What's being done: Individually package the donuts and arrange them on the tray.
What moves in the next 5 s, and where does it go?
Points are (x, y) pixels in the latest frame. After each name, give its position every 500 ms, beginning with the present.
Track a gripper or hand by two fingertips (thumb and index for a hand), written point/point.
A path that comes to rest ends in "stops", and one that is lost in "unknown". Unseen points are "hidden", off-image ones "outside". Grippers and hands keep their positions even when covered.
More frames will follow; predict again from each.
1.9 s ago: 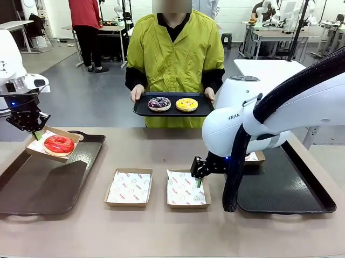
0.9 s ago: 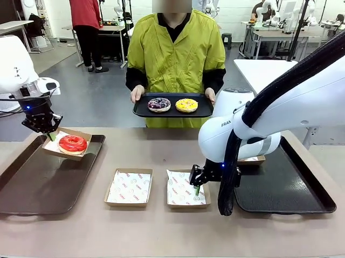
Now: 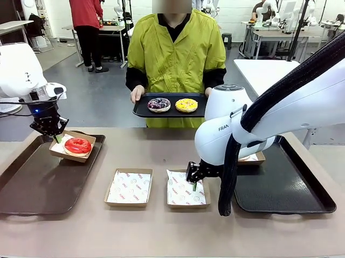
paper-lined cardboard box: (188, 189) (188, 189) (188, 189) (189, 189) (187, 179) (185, 142) (180, 118) stops
yellow sprinkled donut: (187, 105) (187, 105) (187, 104) (186, 104) (186, 104) (185, 103) (184, 102) (181, 102) (181, 102) (181, 107) (181, 112)
hand on the left: (137, 100)/(134, 103) (137, 100)/(134, 103) (137, 99)/(134, 103) (137, 99)/(134, 103) (137, 99)/(134, 103) (135, 97)/(132, 103) (132, 90)/(128, 105) (160, 98)/(174, 98) (172, 103)/(181, 103) (176, 106)/(185, 110) (179, 109)/(189, 117)
robot's left gripper: (58, 142)/(58, 142) (69, 139)/(48, 141) (70, 138)/(47, 140) (69, 138)/(47, 139) (67, 132)/(46, 136) (15, 106)/(5, 126) outside outside stops
robot's right gripper: (222, 189)/(195, 189) (210, 192)/(205, 192) (208, 192)/(207, 192) (208, 192)/(207, 192) (208, 187)/(207, 187) (208, 137)/(208, 137) (201, 118)/(200, 118) (199, 117)/(198, 117) stops

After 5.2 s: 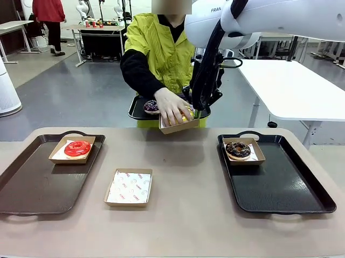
paper-lined cardboard box: (180, 117) (180, 116) (180, 115) (210, 109) (244, 133) (263, 153) (263, 155) (263, 155) (263, 155) (263, 156) (274, 170)
yellow sprinkled donut: (181, 114) (180, 114) (179, 113) (206, 109) (240, 134) (258, 154) (258, 156) (257, 155) (257, 155) (258, 157) (268, 171)
dark donut with white drizzle: (154, 107) (150, 107) (147, 106) (144, 106) (146, 106) (151, 106) (155, 105) stops
small black serving tray: (169, 107) (165, 107) (161, 106) (158, 106) (160, 106) (165, 106) (170, 105) stops
hand on the left: (181, 110)/(191, 120) (155, 106)/(159, 113) (130, 102)/(127, 106) (121, 102)/(118, 105) (124, 102)/(120, 105) (128, 101)/(125, 104) (133, 100)/(129, 103) stops
hand on the right: outside outside outside (194, 98)/(199, 102) (198, 100)/(203, 103) (203, 101)/(207, 104) (207, 100)/(211, 103) stops
robot's left gripper: outside outside outside outside (49, 102)/(32, 121) (90, 137)/(67, 146) (108, 158)/(83, 160) (115, 172)/(89, 172) (114, 169)/(89, 169) (115, 171)/(90, 171) (121, 179)/(95, 177)
robot's right gripper: (198, 116)/(198, 116) (198, 116)/(198, 116) (198, 115)/(198, 115) (230, 106)/(229, 106) (278, 133)/(277, 133) (283, 153)/(283, 153) (283, 155)/(282, 155) (282, 155)/(282, 155) (282, 155)/(282, 155) (283, 157)/(283, 157) (295, 169)/(294, 169)

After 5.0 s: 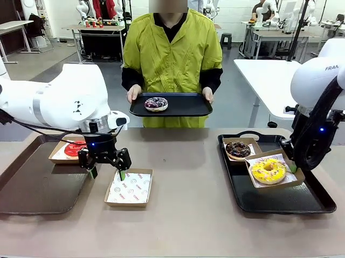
paper-lined cardboard box: (274, 170) (272, 180) (273, 181) (274, 183) stops
paper-lined cardboard box: (130, 188) (130, 188) (130, 188) (130, 188) (129, 188) (130, 184) (133, 158) (137, 131) (138, 126) stops
yellow sprinkled donut: (268, 171) (268, 181) (269, 182) stops
dark donut with white drizzle: (156, 104) (156, 105) (156, 105) (156, 105) (156, 105) (156, 105) (156, 104) (156, 103) (155, 103) (155, 94) (148, 107)
hand on the left: (134, 99)/(131, 103) (134, 99)/(130, 103) (134, 99)/(131, 103) (134, 99)/(131, 103) (134, 99)/(131, 103) (135, 99)/(131, 103) (134, 98)/(131, 103) (142, 88)/(135, 96) (157, 96)/(158, 102) (160, 90)/(166, 93) (159, 102)/(161, 106)
robot's left gripper: (121, 179)/(95, 177) (123, 184)/(97, 182) (123, 187)/(97, 185) (115, 186)/(108, 186) (114, 187)/(107, 187) (111, 186)/(111, 186) (115, 154)/(115, 154) (120, 128)/(120, 128) (122, 122)/(122, 122) stops
robot's right gripper: (295, 169)/(294, 169) (293, 178)/(292, 178) (292, 180)/(292, 180) (296, 180)/(287, 180) (304, 179)/(280, 176) (306, 177)/(278, 172) (319, 155)/(304, 136) outside outside stops

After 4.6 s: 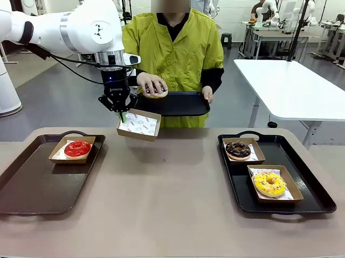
paper-lined cardboard box: (139, 125) (139, 126) (139, 127) (139, 127) (114, 123) (72, 140) (44, 158) (43, 163) (41, 168) (37, 178) (35, 183)
dark donut with white drizzle: (155, 91) (147, 110) (142, 126) (143, 127) (118, 123) (78, 140) (51, 160) (49, 166) (47, 170) (43, 180) (41, 184)
small black serving tray: (169, 104) (171, 104) (172, 105) (168, 104) (163, 103) (165, 102) (177, 100) (201, 92) (220, 84) (236, 79) (265, 81)
hand on the left: (160, 88)/(167, 90) (159, 106)/(159, 110) (155, 112)/(152, 117) (137, 97)/(134, 102) (127, 98)/(123, 101) (128, 98)/(124, 102) (140, 98)/(138, 103) (170, 94)/(170, 100) (203, 88)/(204, 93) (236, 86)/(238, 90) (269, 88)/(270, 93)
hand on the right: (206, 99)/(210, 102) (207, 99)/(211, 102) (208, 99)/(212, 103) (204, 100)/(208, 103) (199, 100)/(204, 102) (201, 97)/(205, 100) (208, 92)/(212, 95) (220, 83)/(225, 84) (228, 74)/(234, 75) (232, 69)/(239, 70) (246, 71)/(253, 71)
robot's left gripper: (123, 122)/(123, 122) (123, 122)/(123, 122) (123, 122)/(123, 122) (123, 122)/(123, 122) (103, 117)/(103, 117) (37, 128)/(37, 128) (26, 153)/(25, 153) (26, 156)/(26, 156) (26, 157)/(25, 157) (19, 171)/(19, 171) (18, 177)/(17, 177)

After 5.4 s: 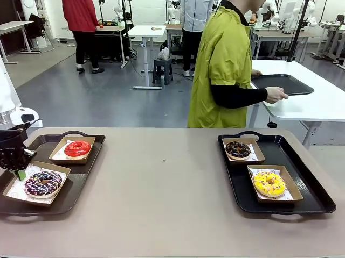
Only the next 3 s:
small black serving tray: (280, 84) (285, 90) (290, 96) (292, 98) stops
hand on the left: (284, 90)/(288, 97) (290, 97)/(295, 104) (296, 103)/(303, 110) (298, 104)/(306, 113) stops
hand on the right: (256, 74)/(262, 74) (261, 79)/(268, 78) (267, 84)/(274, 83) (269, 86)/(276, 83) stops
robot's left gripper: (21, 178)/(20, 178) (28, 175)/(13, 175) (33, 171)/(10, 171) (15, 132)/(3, 142) outside outside outside

